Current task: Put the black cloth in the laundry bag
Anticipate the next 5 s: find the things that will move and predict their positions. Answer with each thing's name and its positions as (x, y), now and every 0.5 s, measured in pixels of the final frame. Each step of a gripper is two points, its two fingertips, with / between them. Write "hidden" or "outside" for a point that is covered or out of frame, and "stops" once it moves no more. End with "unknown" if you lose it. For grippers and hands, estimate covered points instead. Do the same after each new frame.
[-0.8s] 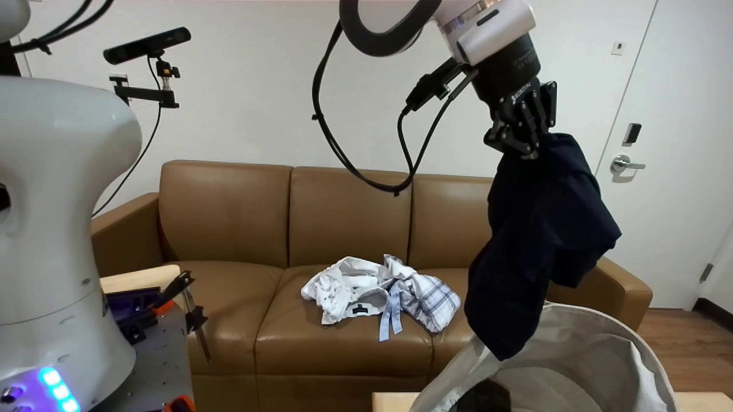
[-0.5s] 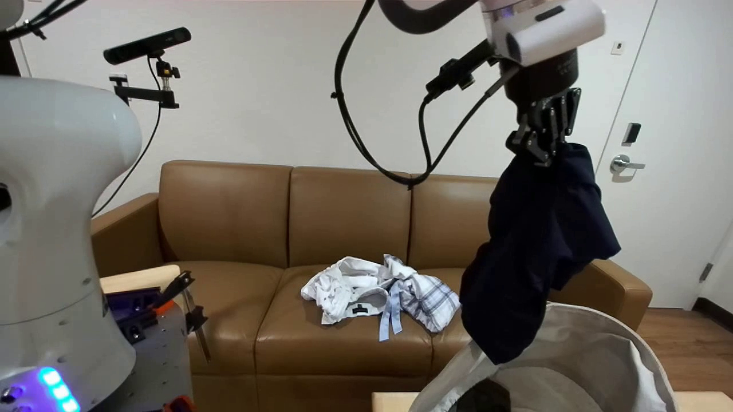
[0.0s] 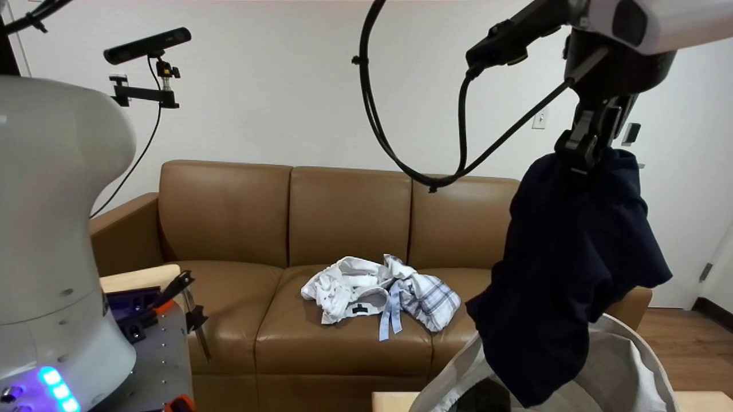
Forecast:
black cloth: (564, 267) (519, 304) (488, 336) (500, 363) (494, 396) (467, 397) (455, 400) (452, 405) hidden hidden hidden
gripper: (579, 184)/(583, 179) (514, 207)/(517, 203) (484, 277)/(486, 272) (533, 323)/(532, 317) outside/(566, 410) (476, 395)/(473, 387) (478, 401)/(474, 393) outside outside outside outside/(464, 380)

